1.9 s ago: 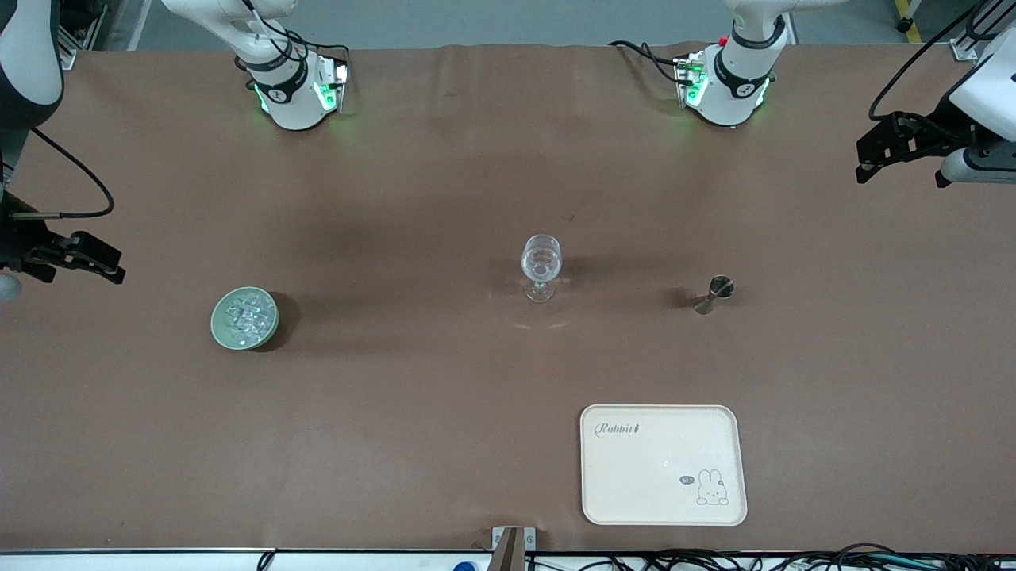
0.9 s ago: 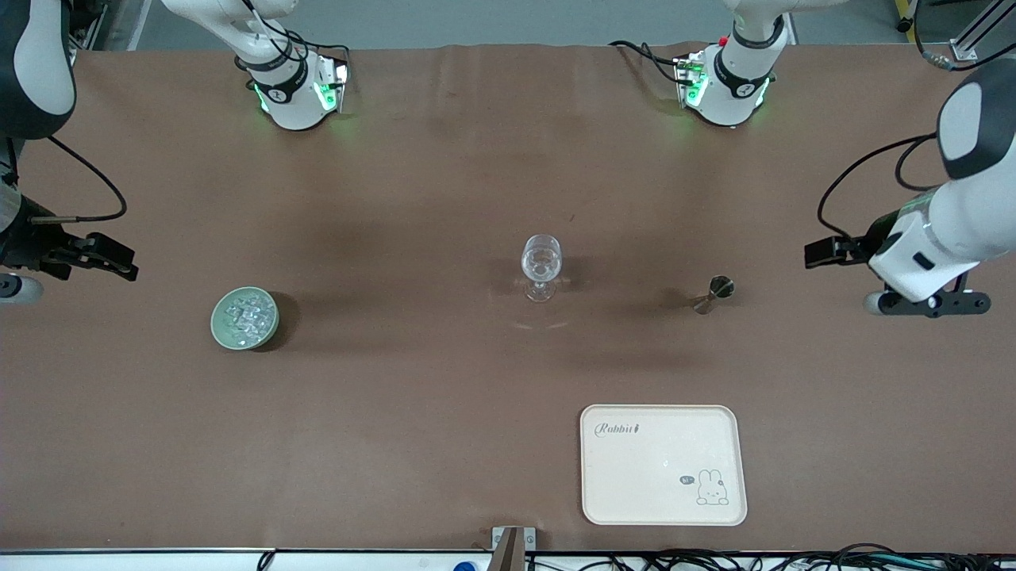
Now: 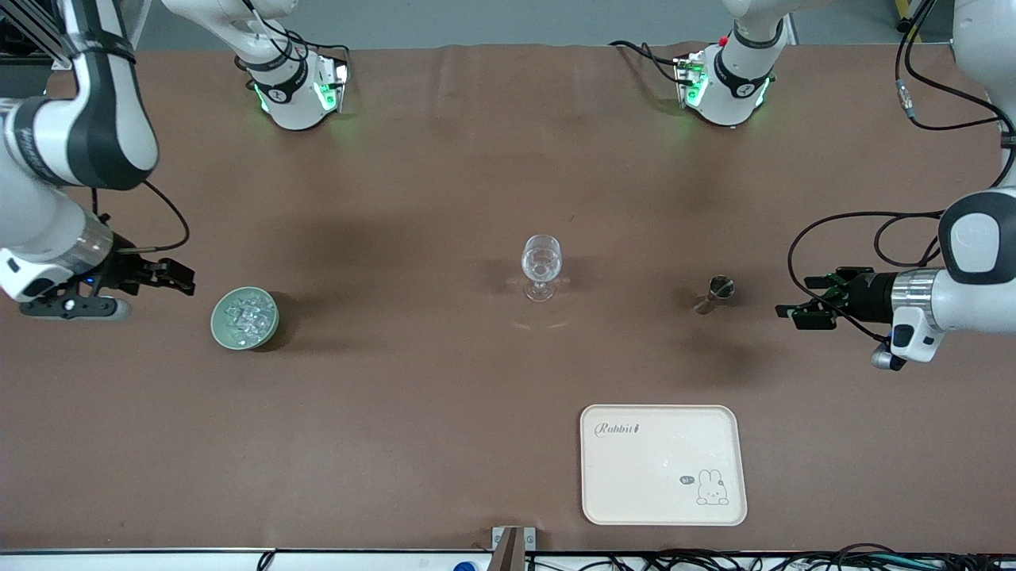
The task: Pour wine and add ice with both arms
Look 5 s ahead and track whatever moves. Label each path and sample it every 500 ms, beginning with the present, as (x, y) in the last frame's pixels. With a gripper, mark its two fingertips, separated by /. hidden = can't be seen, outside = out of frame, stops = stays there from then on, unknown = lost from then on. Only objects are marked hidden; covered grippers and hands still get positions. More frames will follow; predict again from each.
steel jigger: (714, 295) (714, 295) (714, 295) (714, 295) (714, 295) (714, 295) (714, 295) (714, 295) (714, 295) (706, 293) (692, 290)
clear ice cube: (254, 314) (254, 314) (254, 314) (254, 314) (253, 315) (246, 321) (239, 326) (201, 311) (142, 281) (117, 267) (119, 265)
robot's left gripper: (778, 310)/(805, 284) (757, 316)/(770, 283) (741, 324)/(747, 289) (733, 326)/(738, 290) (720, 320)/(724, 286) (712, 315)/(716, 285) (708, 312)/(712, 289) (706, 311)/(709, 289) (703, 305)/(706, 288) (703, 300)/(704, 291) (689, 300)/(691, 291)
robot's right gripper: (136, 288)/(188, 289) (176, 299)/(222, 299) (203, 313)/(245, 313) (226, 311)/(262, 310) (233, 308)/(263, 308) (245, 310)/(256, 311) (237, 319)/(248, 320) (197, 328)/(209, 328) (124, 289)/(139, 289) (115, 250)/(130, 250) (117, 252)/(133, 252)

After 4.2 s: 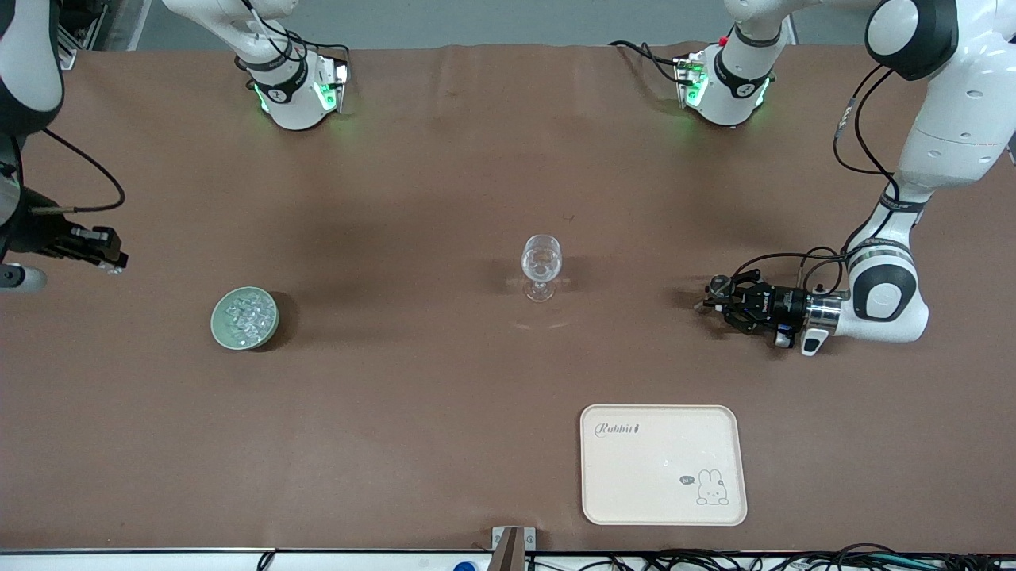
steel jigger: (714, 295) (700, 292) (686, 289) (671, 285) (627, 268) (596, 258) (571, 251) (560, 247) stops
robot's left gripper: (703, 302)/(705, 289) (702, 300)/(704, 292) (673, 300)/(675, 291) (660, 292)/(662, 282) (620, 273)/(623, 263) (580, 261)/(584, 251) (573, 260)/(577, 250) stops

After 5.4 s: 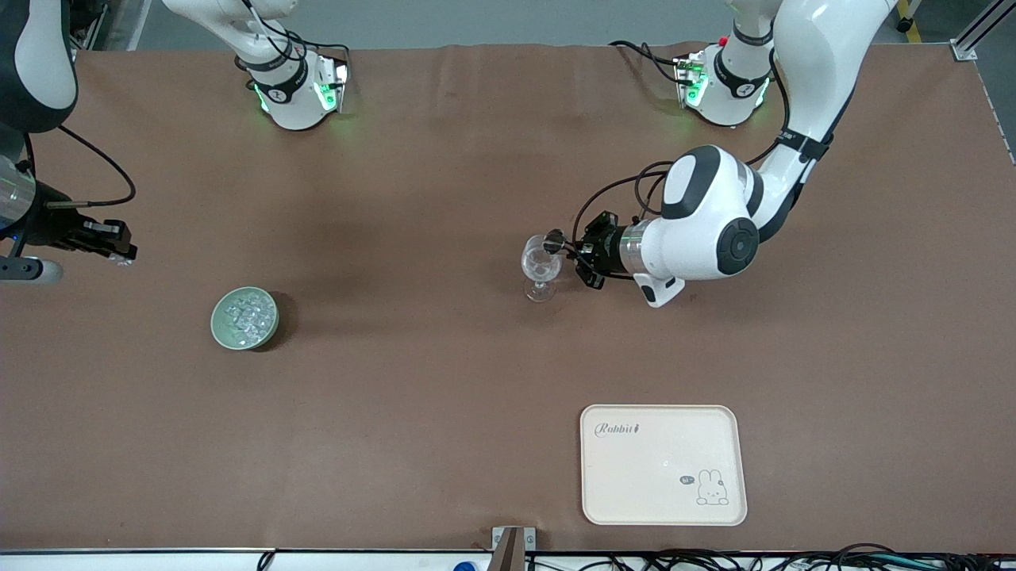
steel jigger: (559, 244) (558, 248) (583, 272) (639, 348) (687, 392) (707, 415) (710, 425) stops
clear ice cube: (122, 262) (123, 262) (139, 264) (268, 275) (388, 292) (488, 273) (524, 258) (547, 249) (546, 254) stops
robot's left gripper: (569, 256)/(572, 245) (560, 256)/(562, 245) (587, 284)/(589, 273) (628, 359)/(628, 347) (681, 402)/(679, 391) (699, 428)/(695, 417) (703, 441)/(698, 431) (705, 442)/(700, 432) (718, 452)/(704, 423) (756, 438)/(741, 392) (794, 402)/(797, 357)
robot's right gripper: (117, 252)/(132, 252) (117, 252)/(132, 252) (125, 255)/(140, 256) (275, 270)/(290, 273) (375, 287)/(389, 292) (470, 273)/(483, 278) (517, 256)/(529, 261) (536, 237)/(548, 242) (538, 244)/(550, 249) (538, 243)/(551, 248) (526, 236)/(564, 251)

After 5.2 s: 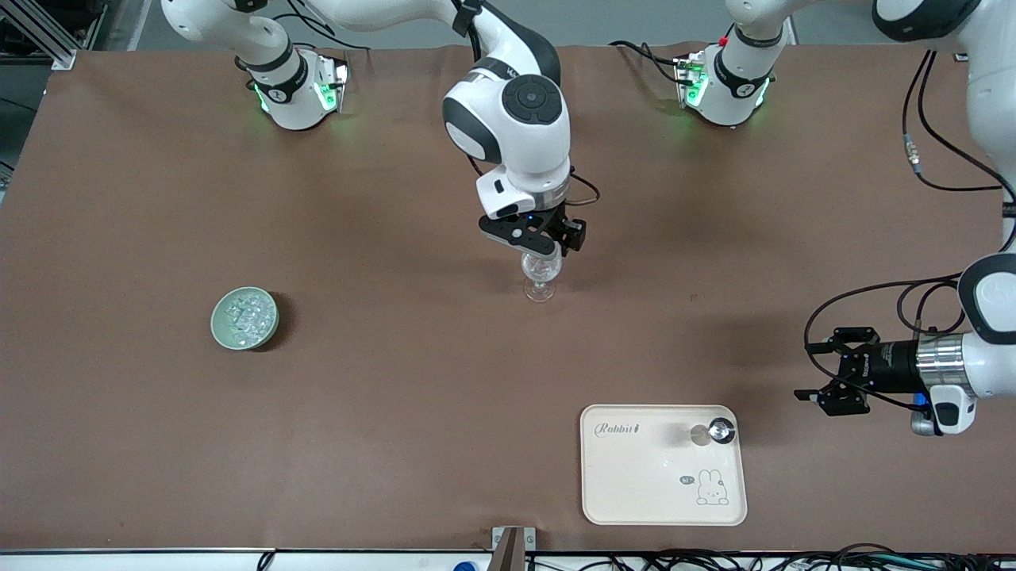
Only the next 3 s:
robot's left gripper: (797, 393)/(807, 351) (799, 358)/(831, 324) (834, 295)/(887, 279) (839, 244)/(909, 242) (839, 191)/(905, 190) (831, 179)/(898, 179) (838, 191)/(905, 191)
robot's right gripper: (526, 236)/(564, 251) (489, 261)/(531, 280) (370, 272)/(419, 290) (228, 273)/(280, 286) (145, 264)/(199, 274) (80, 232)/(135, 238) (75, 219)/(131, 222)

